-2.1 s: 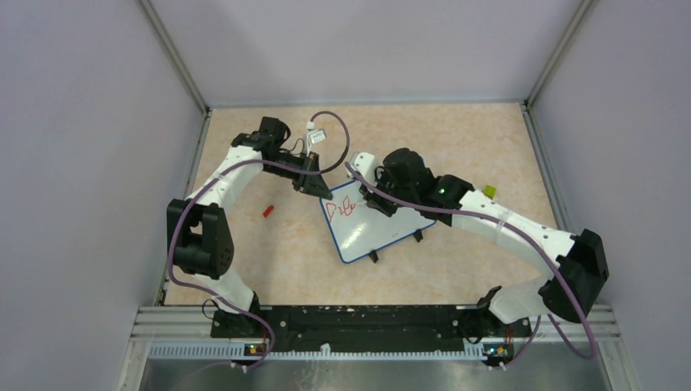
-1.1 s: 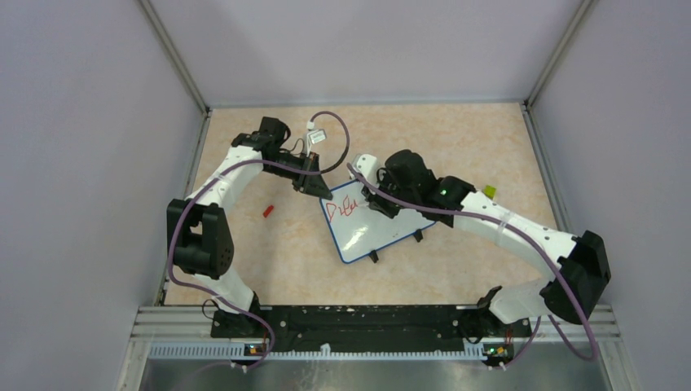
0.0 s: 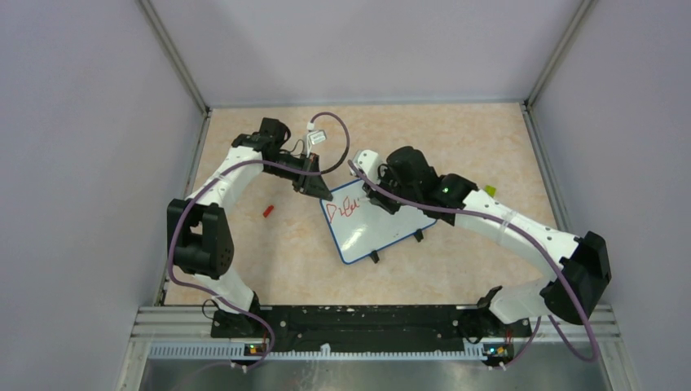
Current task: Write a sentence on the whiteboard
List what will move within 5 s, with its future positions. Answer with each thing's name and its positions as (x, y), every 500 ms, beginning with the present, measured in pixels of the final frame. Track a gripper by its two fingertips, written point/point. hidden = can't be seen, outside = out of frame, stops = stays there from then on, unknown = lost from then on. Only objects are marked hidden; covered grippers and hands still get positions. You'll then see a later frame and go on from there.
red marker: (374, 198) (374, 197) (376, 194) (377, 196) (379, 197) (381, 198) (387, 197) (386, 191) (385, 192) (387, 195) (393, 192)

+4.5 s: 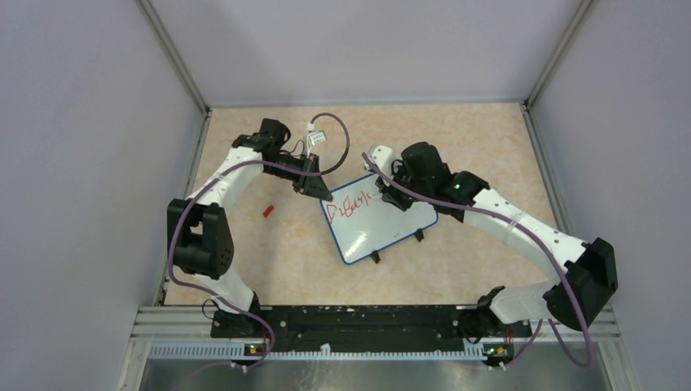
red marker: (387, 195) (393, 191) (400, 187) (402, 187) (401, 189) (401, 193) (401, 187) (404, 190) (407, 191) (410, 184) (408, 183)
robot's right gripper: (385, 196)/(385, 195) (383, 203)/(384, 203) (395, 191)/(396, 190) (398, 185)/(399, 184) (397, 188)/(397, 187) (397, 194)/(397, 194) (398, 187)/(398, 186) (401, 186)/(402, 185) (403, 192)/(403, 191) (408, 183)/(409, 182) (404, 182)/(405, 182)

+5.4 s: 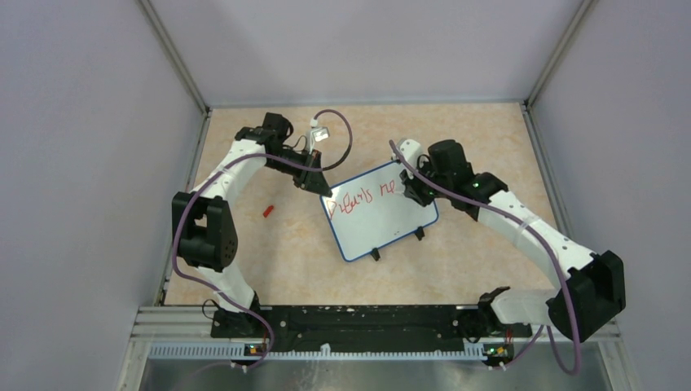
red marker: (409, 192) (415, 184) (416, 182) (416, 187) (418, 187) (422, 183) (422, 175) (421, 180) (423, 180) (425, 165) (424, 167)
robot's right gripper: (407, 192)/(407, 191) (416, 186)/(417, 185) (413, 178)/(413, 178) (413, 187)/(414, 186) (417, 186)/(417, 186) (421, 184)/(421, 183) (420, 176)/(421, 175) (419, 180)/(420, 179) (421, 181)/(422, 181) (423, 163)/(424, 163) (422, 166)/(423, 165)

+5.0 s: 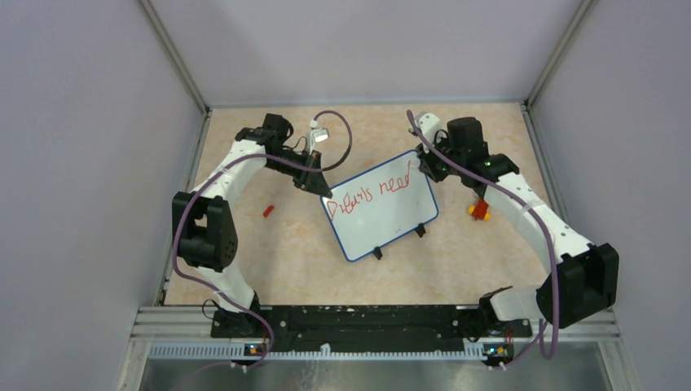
red marker: (424, 167) (425, 179) (426, 184) (404, 193) (378, 218) (363, 227) stops
robot's right gripper: (422, 167)/(423, 166) (423, 179)/(424, 179) (424, 185)/(425, 185) (398, 194)/(398, 193) (372, 218)/(372, 217) (359, 227)/(360, 226) (357, 225)/(357, 224) (359, 227)/(360, 226) (361, 221)/(361, 220) (364, 227)/(364, 226) (361, 239)/(361, 238)

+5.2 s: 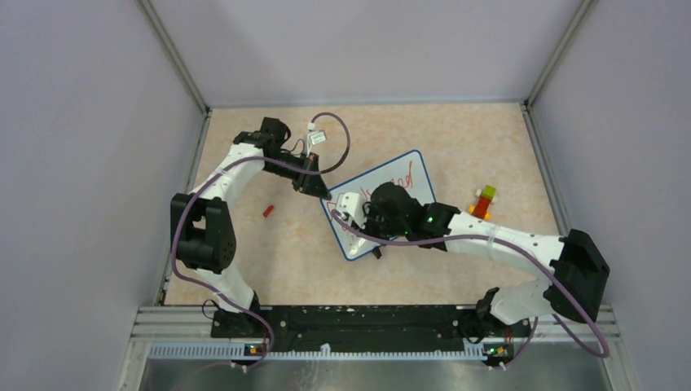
red marker: (361, 232) (367, 223) (365, 225) (366, 224) (367, 221) (369, 219) (372, 223) (375, 223) (378, 216) stops
robot's right gripper: (361, 231)/(362, 230) (368, 222)/(368, 221) (367, 225)/(368, 224) (372, 225)/(372, 224) (368, 223)/(368, 222) (370, 219)/(371, 218) (373, 219)/(373, 219) (378, 228)/(378, 227) (380, 217)/(380, 216) stops

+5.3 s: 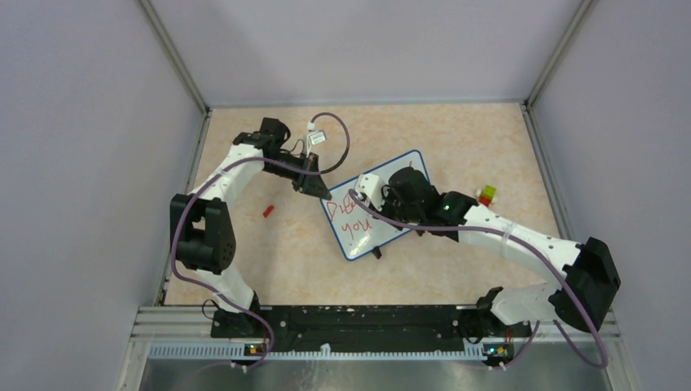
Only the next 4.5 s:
red marker: (382, 214) (383, 217) (385, 219) (390, 215) (396, 211) stops
robot's right gripper: (381, 214)/(381, 213) (385, 221)/(386, 220) (384, 220)/(384, 219) (386, 214)/(387, 213) (389, 216)/(390, 215) (395, 215)/(396, 214) stops

